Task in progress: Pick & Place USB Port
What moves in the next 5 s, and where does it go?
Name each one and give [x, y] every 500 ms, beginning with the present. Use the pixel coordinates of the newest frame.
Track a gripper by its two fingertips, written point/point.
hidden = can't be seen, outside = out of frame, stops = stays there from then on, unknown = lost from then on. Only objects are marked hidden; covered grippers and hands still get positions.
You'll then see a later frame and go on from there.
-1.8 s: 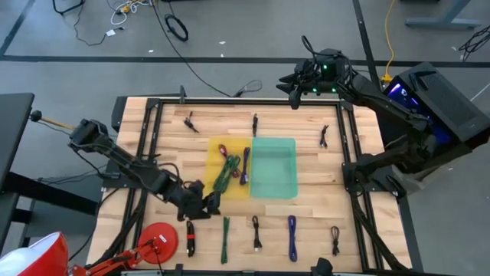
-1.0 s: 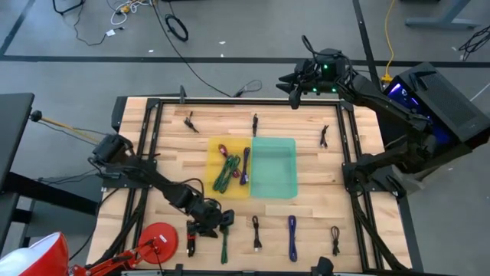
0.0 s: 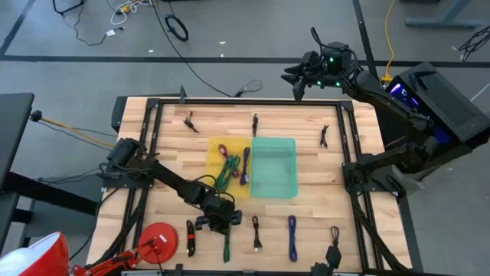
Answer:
green coiled cable: [227, 239] [227, 239] [227, 240] [225, 241] [217, 234] [215, 190] [213, 154] [217, 155] [223, 159] [228, 167] [227, 168]
robot's left gripper: [227, 235]/[227, 235] [225, 237]/[228, 237] [222, 238]/[231, 238] [225, 237]/[226, 237] [218, 232]/[219, 232] [213, 188]/[213, 189] [213, 153]/[213, 153] [217, 153]/[217, 154] [225, 159]/[225, 159] [226, 155]/[231, 157] [243, 140]/[246, 143]
robot's right gripper: [281, 77]/[285, 71] [282, 78]/[285, 73] [282, 80]/[285, 75] [282, 80]/[285, 75] [282, 80]/[285, 75] [282, 81]/[285, 76] [275, 88]/[278, 84] [273, 87]/[277, 84] [271, 87]/[276, 83] [273, 86]/[278, 82] [274, 127]/[277, 123]

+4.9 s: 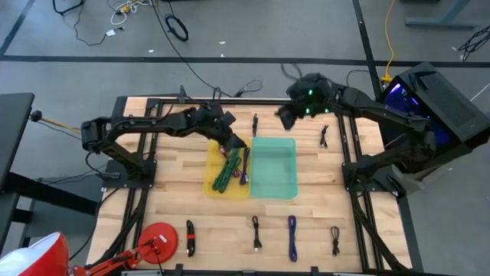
blue coiled cable: [292, 238] [292, 238] [292, 238] [292, 238] [292, 238] [292, 238] [293, 239] [288, 228] [272, 198] [256, 168] [240, 162]
robot's left gripper: [244, 142]/[247, 145] [242, 136]/[244, 139] [242, 139]/[243, 142] [242, 139]/[243, 143] [241, 140]/[242, 144] [241, 140]/[242, 144] [241, 140]/[242, 144] [241, 140]/[242, 144] [241, 140]/[242, 144] [248, 131]/[247, 135] [249, 118]/[247, 121]
robot's right gripper: [274, 115]/[278, 111] [281, 167]/[286, 163] [294, 213]/[300, 212] [291, 233]/[298, 233] [288, 235]/[295, 235] [289, 234]/[295, 233] [289, 230]/[293, 230] [291, 236]/[291, 236] [274, 204]/[274, 204] [257, 162]/[257, 162] [236, 156]/[236, 156]

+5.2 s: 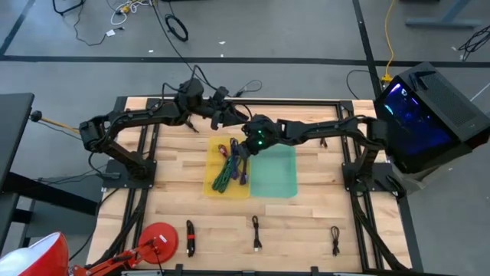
small black USB cable: [190, 123] [190, 123] [190, 123] [190, 123] [190, 123] [190, 123] [190, 122] [191, 121] [205, 119] [219, 116] [234, 113]
robot's left gripper: [248, 118]/[246, 121] [249, 115]/[246, 118] [248, 114]/[246, 117] [237, 107]/[236, 107] [197, 118]/[202, 119] [190, 125]/[196, 125] [190, 131]/[197, 131] [189, 126]/[196, 125] [194, 131]/[194, 131] [200, 125]/[200, 125] [233, 121]/[233, 121]
robot's right gripper: [235, 154]/[235, 154] [239, 156]/[239, 156] [236, 155]/[240, 152] [244, 132]/[249, 128] [269, 109]/[274, 104] [270, 109]/[274, 103] [269, 112]/[272, 105] [268, 113]/[272, 106] [269, 111]/[272, 105] [268, 107]/[272, 100] [275, 94]/[281, 90]

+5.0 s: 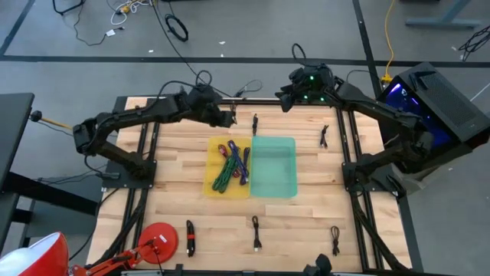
small black USB cable: [234, 113] [256, 133] [273, 146] [273, 151] [267, 163] [261, 167] stops
robot's left gripper: [233, 121]/[233, 121] [255, 148]/[255, 148] [271, 163]/[271, 163] [272, 163]/[273, 163] [272, 162]/[274, 161] [268, 136]/[271, 135] [246, 119]/[250, 118] [245, 117]/[251, 117] [250, 124]/[256, 125] [250, 124]/[256, 126] [250, 128]/[256, 130]
robot's right gripper: [275, 94]/[281, 90] [284, 84]/[291, 80] [285, 84]/[290, 80] [285, 86]/[290, 82] [285, 86]/[290, 82] [285, 87]/[291, 83] [285, 87]/[291, 83] [281, 85]/[287, 81] stops

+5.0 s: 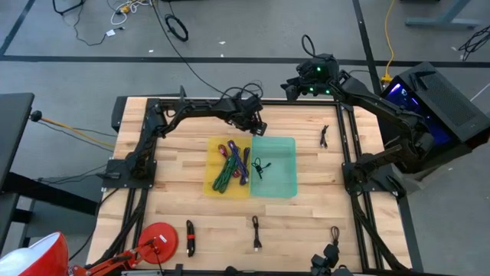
bundled black USB cable: [255, 125] [255, 125] [255, 125] [255, 125] [255, 125] [255, 125] [252, 120] [254, 107] [266, 133] [273, 155] [277, 168]
robot's left gripper: [250, 128]/[256, 130] [251, 130]/[255, 132] [252, 126]/[252, 126] [228, 95]/[231, 97] [219, 91]/[222, 93] [215, 94]/[217, 97] stops
robot's right gripper: [281, 86]/[287, 82] [281, 86]/[287, 82] [278, 99]/[282, 94] [266, 120]/[271, 116] [256, 128]/[262, 126] [251, 128]/[257, 128] [253, 130]/[254, 130] [256, 109]/[256, 109] [270, 139]/[270, 139] [279, 164]/[279, 164] [275, 167]/[280, 165]

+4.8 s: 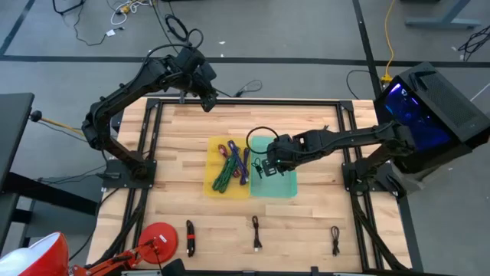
bundled black USB cable: [324, 136] [324, 136] [324, 136] hidden [324, 136] [324, 136] [321, 135] [312, 127] [298, 141] [284, 161] [269, 176]
robot's right gripper: [277, 166]/[278, 166] [289, 158]/[297, 154] [310, 142]/[319, 139] [316, 149]/[324, 147] [320, 136]/[328, 137] [318, 136]/[326, 136] [319, 138]/[319, 138] [311, 122]/[311, 122] [290, 150]/[290, 150] [281, 166]/[281, 166] [278, 167]/[283, 162]

